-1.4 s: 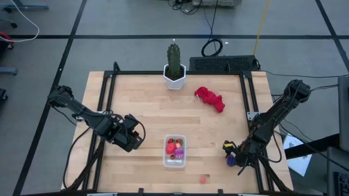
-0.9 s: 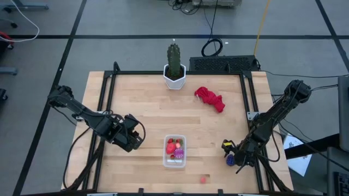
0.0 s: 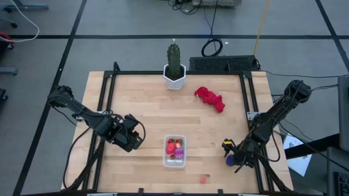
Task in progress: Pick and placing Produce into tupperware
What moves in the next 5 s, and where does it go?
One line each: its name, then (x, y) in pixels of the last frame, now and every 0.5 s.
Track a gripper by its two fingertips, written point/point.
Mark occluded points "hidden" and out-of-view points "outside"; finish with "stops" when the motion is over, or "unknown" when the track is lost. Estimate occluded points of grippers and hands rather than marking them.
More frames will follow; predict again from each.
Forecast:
blue toy berry cluster: (231, 161) (230, 160) (229, 159) (228, 158) (228, 158) (228, 158) (226, 157) (213, 153) (197, 149) (176, 149) (176, 151)
robot's right gripper: (234, 165)/(225, 157) (234, 165)/(224, 157) (232, 163)/(223, 155) (232, 164)/(223, 155) (231, 164)/(223, 157) (230, 164)/(224, 157) (228, 163)/(221, 156) (218, 163)/(212, 156) (199, 154)/(194, 145) (176, 154)/(172, 145) (175, 157)/(171, 148)

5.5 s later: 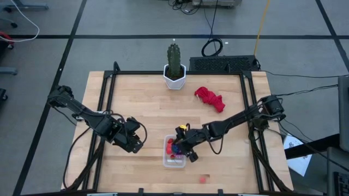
robot's right gripper: (176, 154)/(172, 145) (176, 154)/(172, 145) (176, 154)/(172, 145) (177, 154)/(172, 145) (175, 156)/(169, 145) (200, 171)/(191, 159) (215, 190)/(205, 180) (209, 186)/(200, 177) (207, 183)/(198, 175) stops

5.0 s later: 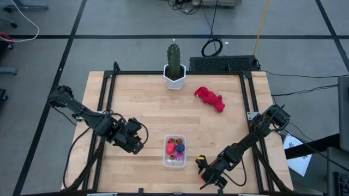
small pink toy fruit: (203, 180) (203, 180) (203, 179) (203, 179) (203, 179) (202, 179) (201, 179) (201, 179) (200, 179) (199, 180) (191, 179)
robot's right gripper: (206, 183)/(199, 175) (205, 184)/(198, 175) (205, 182)/(199, 173) (205, 181)/(200, 173) (204, 181)/(199, 174) (204, 182)/(199, 175) (203, 183)/(198, 176) (202, 183)/(197, 176) (202, 183)/(197, 176) (200, 182)/(197, 177) (195, 185)/(192, 180)

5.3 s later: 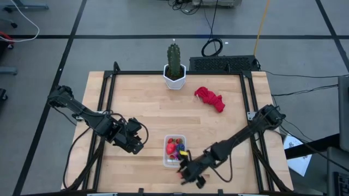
small pink toy fruit: (181, 175) (174, 167) (171, 162) stops
robot's left gripper: (138, 134)/(141, 139) (138, 134)/(141, 140) (138, 134)/(141, 139) (138, 134)/(141, 140) (138, 134)/(141, 140) (138, 134)/(141, 139) (138, 134)/(141, 139) (138, 135)/(142, 141) (151, 130)/(153, 138) (141, 127)/(144, 134) (151, 143)/(150, 150)
robot's right gripper: (181, 178)/(178, 173) (175, 172)/(172, 168) (171, 166)/(168, 162) (172, 163)/(170, 159) (173, 165)/(170, 161) (173, 166)/(170, 160) (174, 169)/(169, 163) (195, 159)/(191, 152) (213, 159)/(209, 150) (227, 148)/(222, 140) (228, 146)/(224, 138)

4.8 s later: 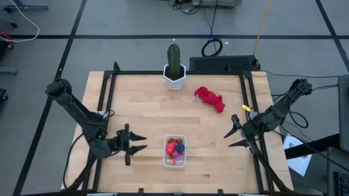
robot's left gripper: (146, 138)/(147, 145) (154, 134)/(152, 141) (141, 122)/(139, 129) (137, 118)/(136, 124) (141, 113)/(140, 120) (141, 108)/(140, 115) (138, 109)/(137, 115) (138, 112)/(137, 119) stops
robot's right gripper: (228, 146)/(224, 138) (228, 144)/(224, 136) (234, 138)/(230, 130) (234, 127)/(232, 119) (227, 117)/(227, 109) (232, 108)/(232, 101) (231, 112)/(231, 105) (228, 114)/(228, 107) (227, 117)/(226, 109) (222, 117)/(222, 110) (220, 110)/(221, 103)

